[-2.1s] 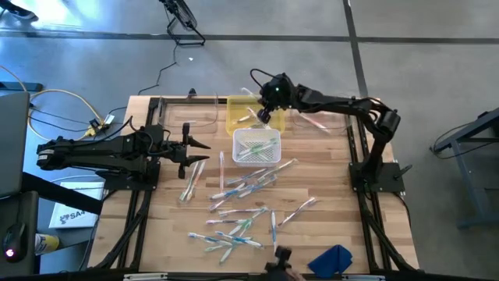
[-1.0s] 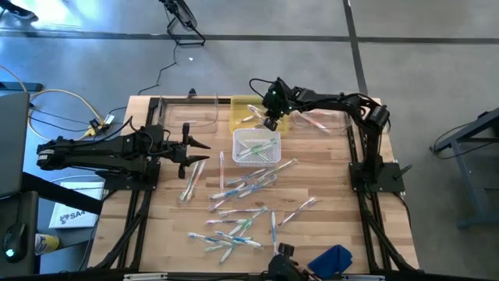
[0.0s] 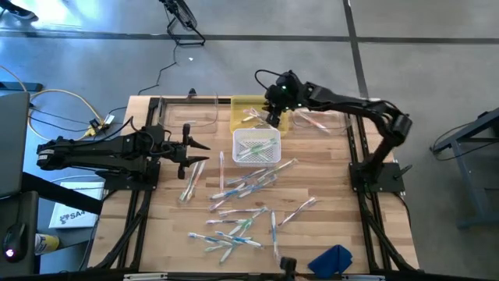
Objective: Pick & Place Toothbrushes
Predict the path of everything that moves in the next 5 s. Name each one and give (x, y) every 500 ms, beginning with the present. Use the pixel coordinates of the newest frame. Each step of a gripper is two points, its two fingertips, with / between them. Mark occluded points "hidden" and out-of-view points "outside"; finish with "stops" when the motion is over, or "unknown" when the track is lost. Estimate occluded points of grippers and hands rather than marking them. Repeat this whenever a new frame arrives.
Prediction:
wrapped purple toothbrush: (297, 212) (297, 212) (297, 212) (297, 212) (297, 212) (297, 212) (297, 212) (297, 212) (296, 211) (292, 207) (292, 199)
robot's right gripper: (263, 108)/(265, 105) (296, 144)/(296, 144) (308, 171)/(308, 171) (306, 187)/(306, 187) (304, 192)/(304, 188) (303, 197)/(302, 188) (304, 207)/(303, 199) (306, 208)/(305, 200) (306, 207)/(305, 200) (305, 204)/(305, 204) (310, 203)/(310, 202)

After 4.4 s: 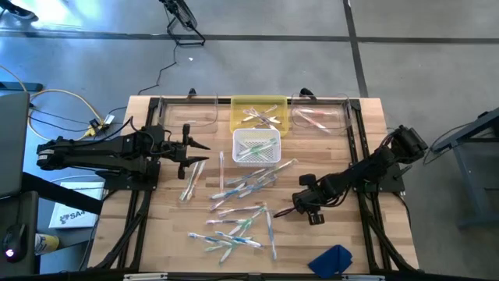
wrapped purple toothbrush: (292, 209) (292, 200) (292, 192) (284, 181) (276, 173) (272, 157) (265, 142) (258, 134) (256, 124) (257, 112) (259, 110)
robot's right gripper: (305, 205)/(305, 203) (309, 204)/(309, 203) (307, 195)/(307, 195) (286, 179)/(286, 179) (279, 175)/(279, 174) (275, 159)/(275, 158) (271, 139)/(271, 138) (263, 138)/(263, 137) (256, 120)/(256, 119) (263, 114)/(263, 113) (269, 116)/(269, 115)

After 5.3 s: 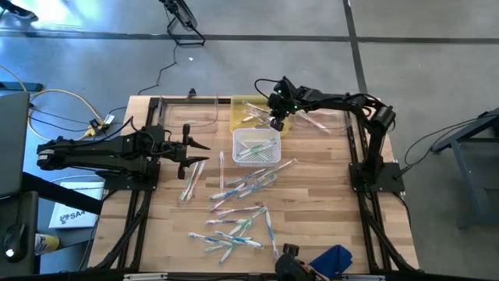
robot's left gripper: (210, 149)/(209, 157) (210, 149)/(209, 157) (210, 149)/(209, 157) (210, 149)/(209, 157) (210, 150)/(209, 158) (210, 154)/(208, 162) (207, 158)/(206, 165) (214, 158)/(212, 166) (226, 162)/(222, 169) (226, 167)/(221, 172) (223, 162)/(217, 165)
robot's right gripper: (271, 115)/(271, 115) (270, 116)/(271, 113) (267, 108)/(269, 104) (268, 108)/(269, 104) (271, 149)/(271, 149) (269, 172)/(269, 171) (271, 168)/(271, 168) (272, 165)/(272, 165) (274, 166)/(274, 166) stops

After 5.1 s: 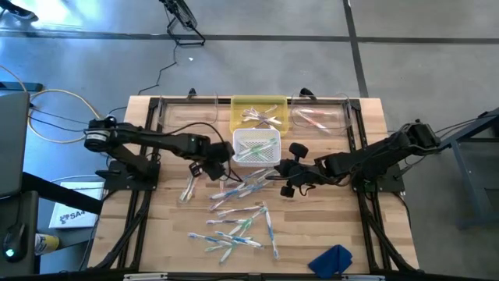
wrapped red toothbrush: (221, 171) (221, 171) (221, 171) (221, 171) (222, 171) (223, 170) (223, 168) (226, 164) (242, 156) (253, 150) (260, 146)
robot's left gripper: (223, 161)/(217, 165) (225, 164)/(219, 166) (225, 164)/(219, 167) (224, 165)/(218, 168) (219, 167)/(218, 167) (213, 164)/(212, 165) (213, 161)/(212, 162) (217, 160)/(217, 161) (246, 162)/(245, 163) (252, 156)/(251, 157) (260, 143)/(260, 144)
robot's right gripper: (275, 167)/(275, 167) (275, 167)/(275, 167) (275, 167)/(275, 167) (274, 167)/(274, 167) (275, 167)/(275, 167) (275, 168)/(275, 168) (274, 169)/(274, 169) (273, 174)/(273, 174) (283, 191)/(283, 191) (278, 185)/(278, 185) (271, 184)/(271, 184)

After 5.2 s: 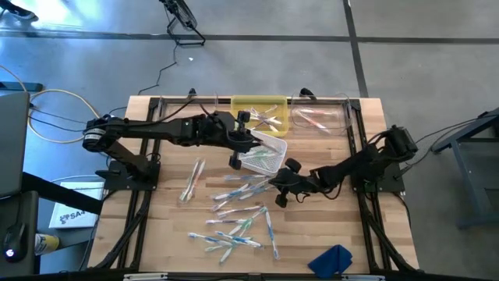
wrapped red toothbrush: (262, 144) (264, 141) (264, 140) (264, 129) (265, 124) (268, 130) (272, 136) (277, 137) stops
robot's left gripper: (262, 141)/(262, 142) (264, 139)/(264, 141) (266, 138)/(266, 140) (267, 125)/(267, 126) (267, 125)/(267, 126) (270, 131)/(270, 132) (271, 132)/(271, 133) (277, 136)/(277, 137) (281, 139)/(281, 140) stops
robot's right gripper: (269, 181)/(269, 181) (274, 170)/(274, 170) (275, 173)/(275, 173) (284, 162)/(284, 162) (289, 150)/(289, 150) (286, 141)/(286, 141) (283, 139)/(283, 135) (280, 139)/(282, 130) (281, 138)/(282, 132) stops

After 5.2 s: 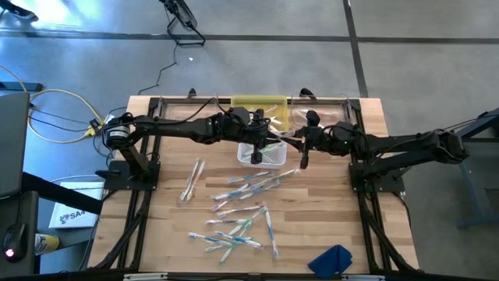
wrapped red toothbrush: (280, 137) (280, 137) (281, 137) (282, 133) (291, 120) (289, 110) (296, 106) (310, 110) (312, 115) (314, 117) (316, 117)
robot's left gripper: (280, 139)/(280, 141) (281, 135)/(280, 144) (280, 134)/(280, 145) (279, 131)/(279, 141) (261, 126)/(261, 136) (239, 126)/(240, 137) (223, 124)/(224, 135) (221, 127)/(223, 138) stops
robot's right gripper: (281, 137)/(281, 135) (281, 138)/(281, 136) (281, 138)/(281, 136) (283, 135)/(283, 133) (290, 123)/(291, 121) (288, 112)/(290, 110) (291, 100)/(292, 98) (309, 100)/(310, 99) (311, 114)/(312, 113) (311, 117)/(314, 111) (312, 109)/(314, 105)

